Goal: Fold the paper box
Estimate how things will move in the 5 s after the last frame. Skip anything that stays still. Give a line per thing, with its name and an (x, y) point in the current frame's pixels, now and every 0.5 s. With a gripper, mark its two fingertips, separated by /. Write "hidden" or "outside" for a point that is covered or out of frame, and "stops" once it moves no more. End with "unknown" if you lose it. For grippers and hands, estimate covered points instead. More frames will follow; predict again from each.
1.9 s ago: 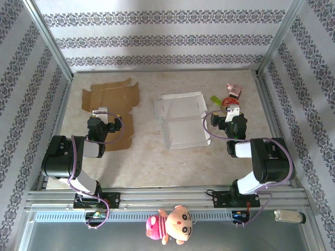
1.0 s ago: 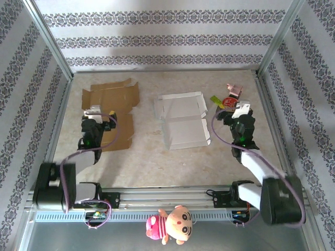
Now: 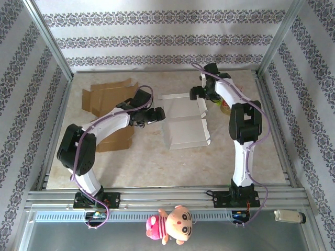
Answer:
white and blue paper box: (183, 120) (181, 124) (180, 127) (180, 129) (179, 126) (179, 124) (180, 126) (178, 125) (178, 112) (181, 113) (181, 113)
robot's left gripper: (148, 121)/(162, 117) (144, 120)/(159, 116) (142, 112)/(153, 109) (146, 120)/(150, 118) (153, 110)/(153, 110) (157, 106)/(157, 107) (157, 104)/(157, 104) (157, 103)/(157, 103) (146, 91)/(155, 94) (153, 100)/(156, 97) (157, 100)/(158, 98)
robot's right gripper: (193, 98)/(209, 98) (203, 105)/(204, 105) (198, 108)/(198, 108) (198, 109)/(198, 109) (194, 93)/(204, 91) (184, 103)/(189, 90) (185, 102)/(187, 96) (190, 101)/(190, 100) (189, 89)/(189, 88) (186, 95)/(186, 95) (185, 96)/(185, 95)

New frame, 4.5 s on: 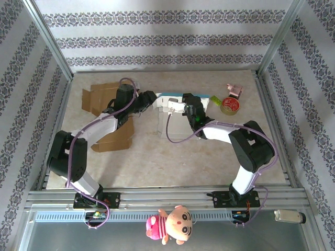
robot's left gripper: (153, 100)/(156, 96) (157, 100)/(158, 98) (161, 97)/(162, 96) (163, 101)/(164, 100) (157, 104)/(159, 104) (157, 108)/(161, 108) (157, 102)/(162, 102) (163, 103)/(166, 103) (168, 103)/(170, 103) (155, 101)/(161, 101) (150, 92)/(156, 97)

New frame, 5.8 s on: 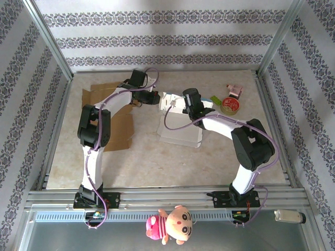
white and blue paper box: (183, 119) (185, 118) (190, 116) (185, 125) stops
robot's left gripper: (160, 101)/(160, 101) (163, 101)/(163, 101) (166, 109)/(167, 109) (167, 121)/(171, 119) (148, 94)/(153, 96) (153, 106)/(156, 108) (159, 110)/(161, 112) (162, 114)/(165, 116) (163, 118)/(166, 120) (163, 113)/(166, 116) (164, 113)/(166, 115)
robot's right gripper: (188, 97)/(188, 97) (189, 93)/(190, 93) (190, 93)/(190, 93) (193, 101)/(193, 101) (191, 101)/(191, 101) (188, 101)/(188, 101) (187, 102)/(187, 101) (187, 102)/(187, 102) (187, 105)/(187, 104) stops

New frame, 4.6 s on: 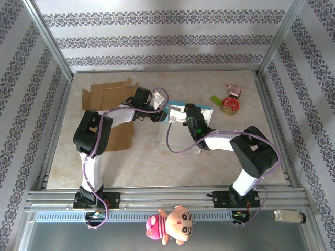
white and blue paper box: (185, 126) (185, 126) (187, 124) (188, 122) (188, 124) (189, 126) (190, 127) (188, 128) (184, 134) (181, 138) (180, 138)
robot's left gripper: (164, 113)/(167, 116) (164, 113)/(166, 114) (167, 110)/(168, 111) (169, 108)/(170, 109) (171, 110)/(171, 111) (170, 110)/(174, 114) (165, 109)/(173, 117) (152, 105)/(157, 110) (162, 112)/(165, 116) (161, 112)/(165, 114) (159, 115)/(163, 118)
robot's right gripper: (187, 105)/(187, 105) (187, 106)/(187, 105) (187, 106)/(187, 106) (179, 117)/(192, 103) (215, 92)/(229, 97) (206, 105)/(218, 112) (208, 104)/(219, 111) (206, 105)/(217, 110) (205, 109)/(216, 113) (197, 115)/(213, 112) (201, 121)/(208, 117)

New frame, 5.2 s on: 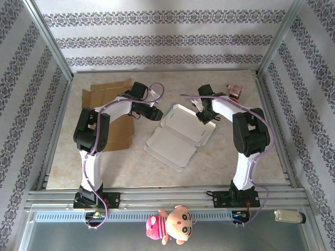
white and blue paper box: (180, 137) (175, 129) (178, 129) (179, 129) (177, 130) (176, 129) (174, 127) stops
robot's left gripper: (159, 115)/(162, 118) (148, 106)/(153, 107) (154, 107)/(156, 108) (160, 109)/(162, 110) (160, 112)/(162, 114) (159, 114)/(162, 116) (159, 109)/(163, 113) (161, 108)/(163, 109) (162, 106)/(162, 106) (163, 100)/(166, 102) (168, 98)/(171, 102)
robot's right gripper: (204, 120)/(206, 119) (201, 109)/(201, 109) (198, 107)/(198, 106) (196, 106)/(196, 105) (195, 109)/(196, 108) (194, 114)/(194, 113) (193, 114)/(194, 113) (193, 114)/(193, 113) (191, 115)/(191, 114) (191, 116)/(191, 115) (189, 118)/(189, 116)

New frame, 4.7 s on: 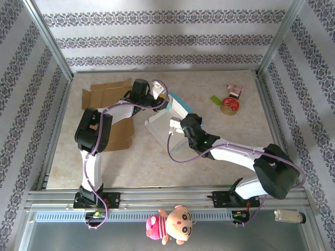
robot's left gripper: (165, 98)/(168, 102) (168, 99)/(172, 104) (150, 88)/(157, 96) (156, 93)/(159, 98) (158, 98)/(160, 103) (153, 97)/(155, 103) (150, 92)/(153, 97) (157, 95)/(159, 100) (157, 97)/(159, 102) (158, 99)/(159, 103) (157, 102)/(158, 104)
robot's right gripper: (190, 117)/(191, 115) (190, 118)/(190, 117) (197, 115)/(197, 114) (194, 109)/(194, 108) (192, 109)/(192, 108) stops

